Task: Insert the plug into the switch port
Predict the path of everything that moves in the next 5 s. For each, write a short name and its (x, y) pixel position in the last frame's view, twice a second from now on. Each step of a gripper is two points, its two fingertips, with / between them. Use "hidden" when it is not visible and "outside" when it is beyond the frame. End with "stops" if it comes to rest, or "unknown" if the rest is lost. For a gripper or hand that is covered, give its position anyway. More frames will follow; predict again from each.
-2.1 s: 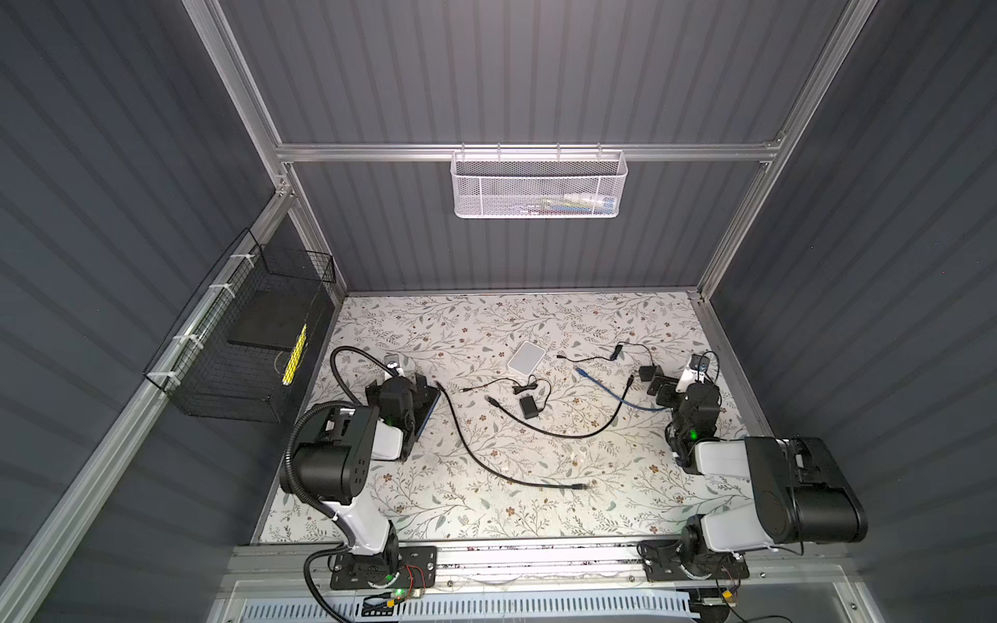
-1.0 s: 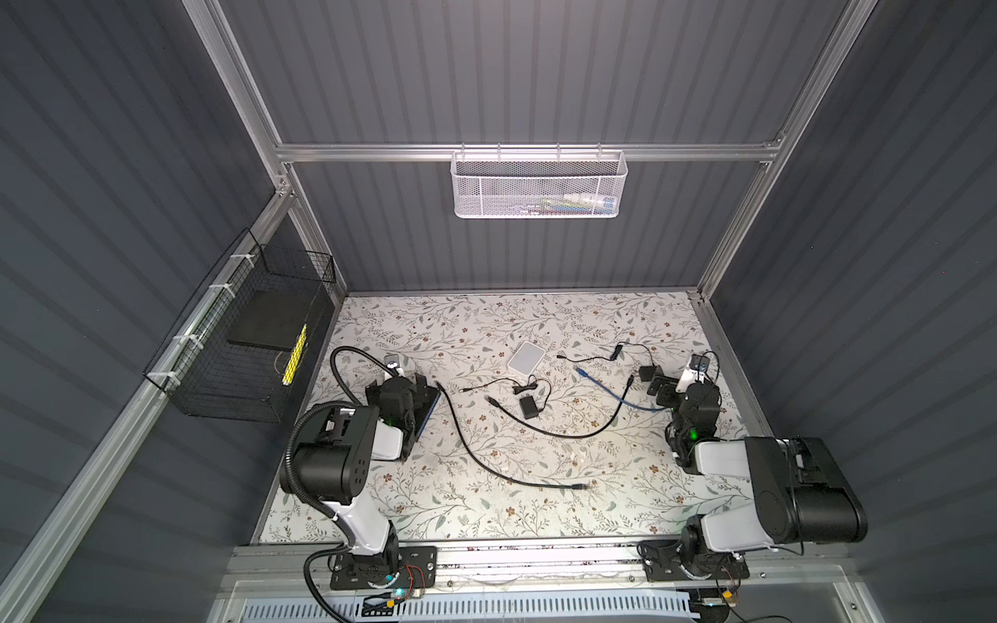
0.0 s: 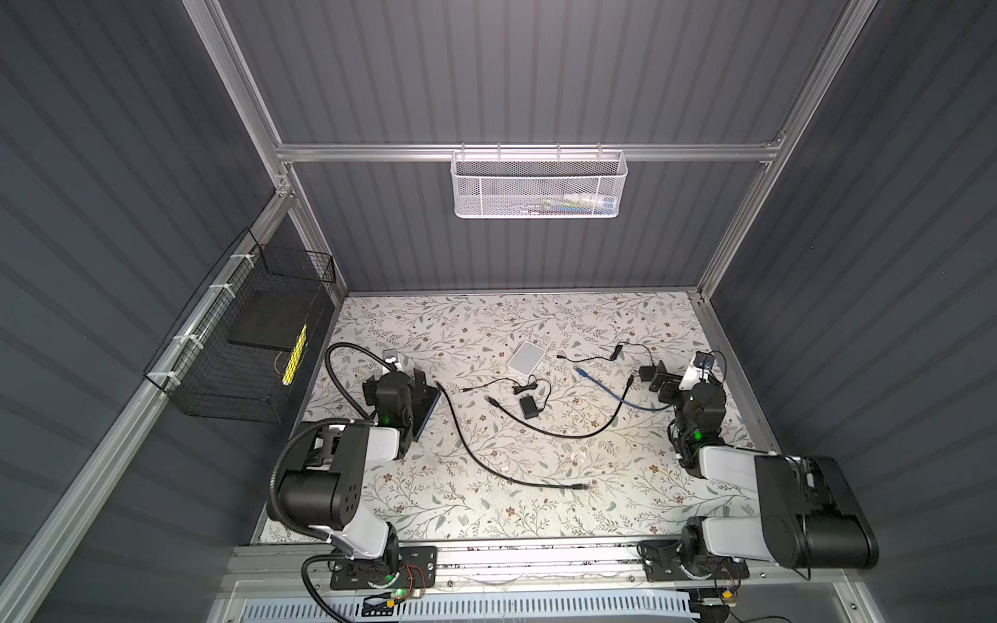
black network switch: (414, 413) (414, 413) (414, 413) (414, 413) (414, 413) (414, 413) (414, 413) (434, 408) (466, 399) (498, 391) (516, 386)
robot's left gripper: (375, 377)/(413, 371) (363, 368)/(404, 359) (374, 405)/(414, 392) (388, 424)/(427, 410) (393, 428)/(431, 416) (396, 419)/(434, 410) (397, 414)/(433, 411) (405, 413)/(429, 412) (409, 393)/(435, 390) (476, 388)/(499, 400) (511, 380)/(530, 399)
robot's right gripper: (660, 363)/(701, 372) (662, 355)/(704, 363) (604, 371)/(642, 369) (550, 412)/(586, 403) (519, 426)/(554, 411) (507, 426)/(540, 411) (524, 423)/(557, 410) (534, 426)/(567, 415) (542, 417)/(576, 408) (555, 377)/(582, 378) (547, 369)/(569, 372)

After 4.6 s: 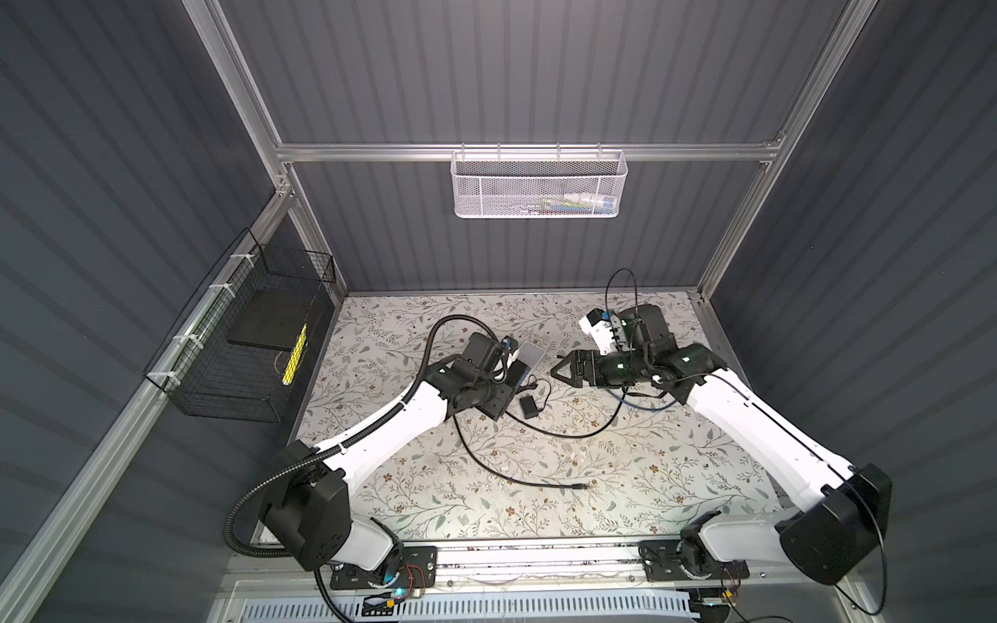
black network switch: (505, 389) (519, 385) (533, 382) (541, 378) (545, 375) (552, 368) (567, 350) (571, 337) (562, 337) (554, 335) (548, 332)
robot's left gripper: (487, 382)/(509, 396) (512, 381)/(531, 400) (515, 379)/(534, 399) (517, 375)/(537, 395) (523, 375)/(543, 396) (524, 374)/(546, 397) (507, 355)/(548, 369) (523, 361)/(558, 355) (536, 352)/(561, 340) (539, 342)/(554, 330) (542, 341)/(552, 329)
robot's right gripper: (552, 373)/(578, 375) (547, 368)/(568, 371) (546, 366)/(564, 369) (543, 371)/(557, 373) (542, 372)/(553, 373) (544, 370)/(549, 371) (586, 341)/(591, 344) (592, 334)/(593, 340) (578, 339)/(578, 343) (571, 338)/(571, 342) (559, 340)/(559, 344)

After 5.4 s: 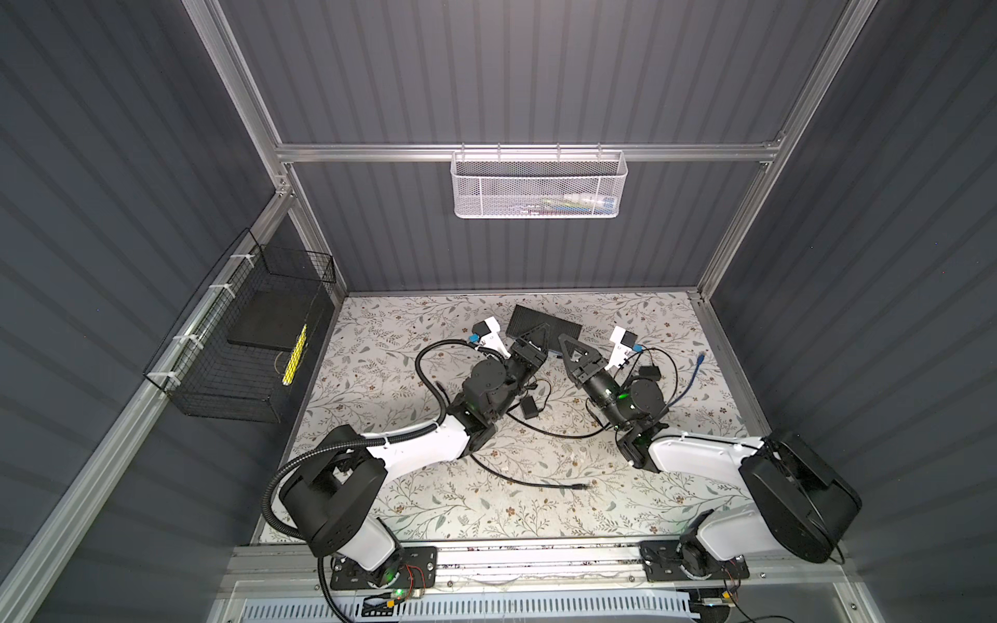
robot's left gripper: (542, 334)/(549, 326) (542, 328)/(546, 322) (525, 337)/(530, 333) (540, 344)/(545, 339) (542, 344)/(546, 339) (548, 346)/(552, 342) (553, 345)/(556, 340) stops
robot's right gripper: (559, 337)/(559, 341) (558, 337)/(559, 342) (591, 351)/(601, 359) (575, 372)/(584, 382) (573, 364)/(577, 374) (567, 360)/(570, 369) (567, 352)/(566, 357) (556, 357)/(556, 360) stops

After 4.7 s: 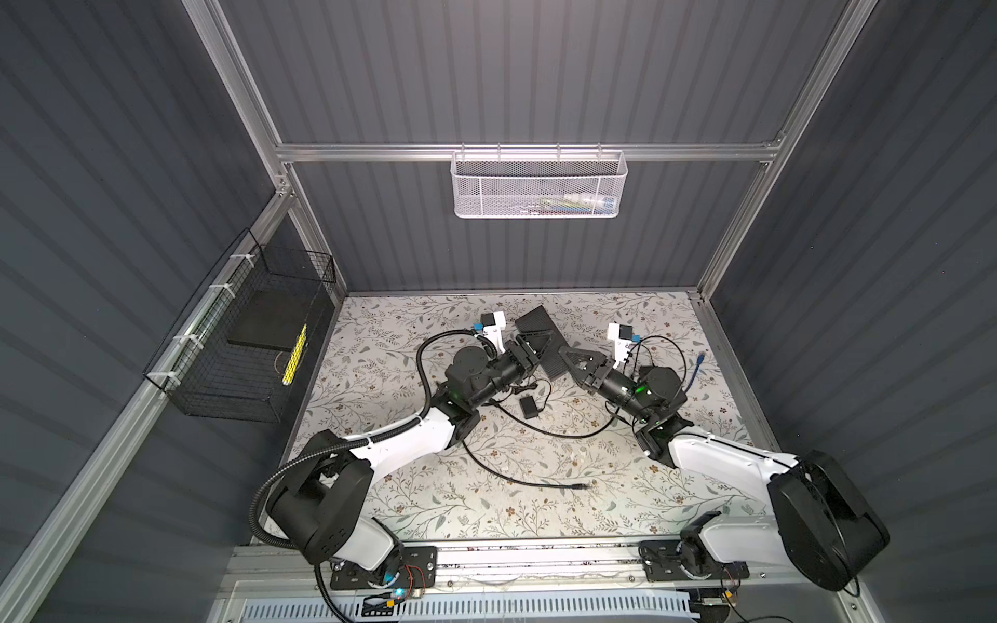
black network switch: (545, 343) (542, 341) (539, 337) (527, 335) (482, 341) (446, 364) (422, 388) (423, 394) (424, 396) (416, 393) (412, 396)
robot's left gripper: (549, 343)/(554, 333) (551, 339)/(554, 334) (548, 336)/(550, 332) (547, 338)/(550, 334) (502, 340)/(505, 335) (447, 362)/(453, 356) (425, 386)/(431, 379) (426, 392)/(432, 385) (425, 393)/(432, 386) (418, 389)/(425, 383) (415, 392)/(422, 385)
robot's right gripper: (560, 350)/(559, 353) (558, 350)/(558, 353) (554, 346)/(553, 350) (549, 347)/(550, 352) (558, 373)/(568, 375) (517, 387)/(532, 378) (506, 389)/(516, 379) (516, 394)/(526, 383) (516, 396)/(525, 385) (516, 395)/(522, 388) (520, 381)/(523, 377)

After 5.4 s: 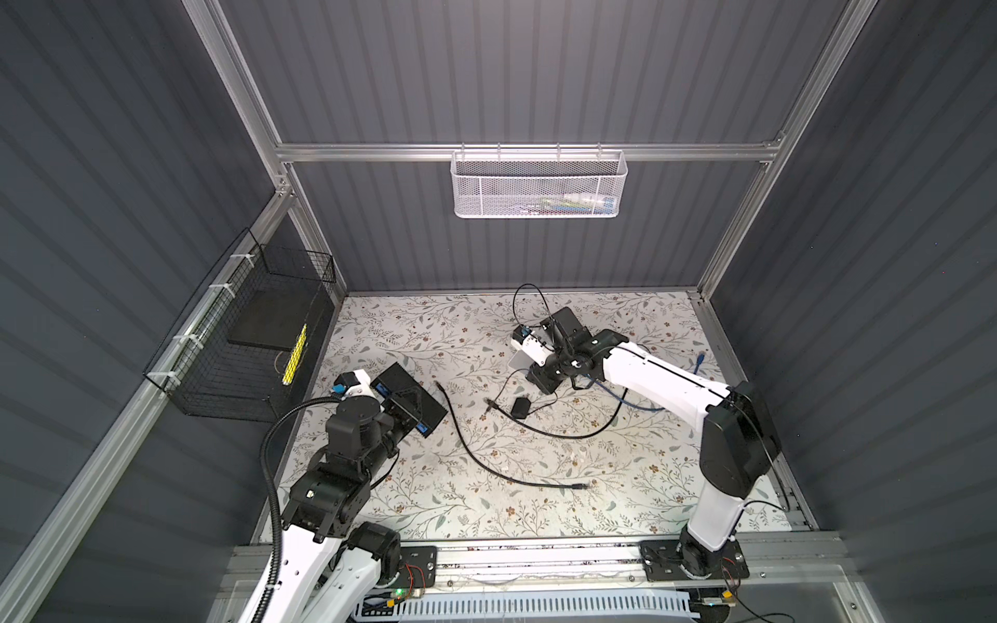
black network switch: (410, 400) (413, 407) (416, 407) (426, 403) stops
black power adapter with cord and plug: (523, 399) (564, 419) (581, 431) (595, 445) (601, 449) stops
robot's left gripper: (412, 397)/(418, 390) (416, 403)/(422, 396) (420, 404)/(426, 398) (430, 400)/(437, 394) stops
robot's right gripper: (529, 379)/(532, 377) (563, 404)/(566, 402) (587, 420)/(591, 419) (619, 435)/(623, 437) (640, 451)/(645, 454) (640, 457)/(652, 467) (617, 425)/(632, 429) (601, 428)/(616, 426) (598, 424)/(612, 418) (596, 427)/(607, 421) (596, 424)/(603, 421)

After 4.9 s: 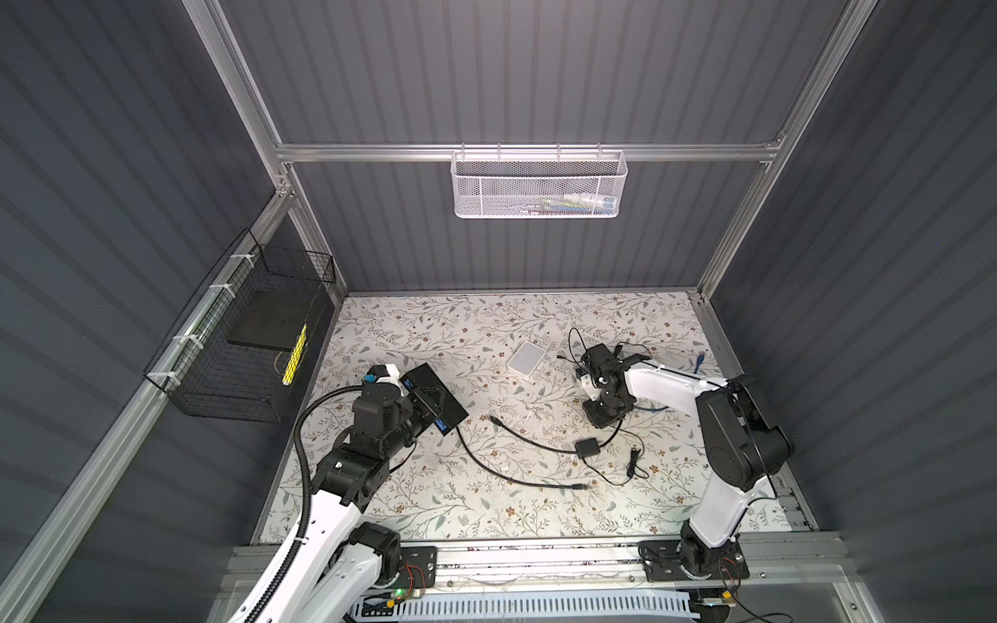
black network switch: (433, 399) (430, 400) (430, 400) (453, 380) (466, 369) stops
black power adapter with cord and plug: (606, 453) (598, 456) (594, 452) (589, 455) (565, 459) (560, 456) stops
robot's left gripper: (437, 396)/(443, 390) (434, 398)/(440, 392) (435, 397)/(441, 391) (459, 378)/(464, 373) (472, 366)/(477, 362) stops
robot's right gripper: (596, 424)/(604, 421) (598, 423)/(600, 422) (582, 400)/(584, 398) (546, 412)/(547, 411) (507, 418)/(508, 416) (494, 412)/(495, 410) (490, 408)/(492, 407) stops

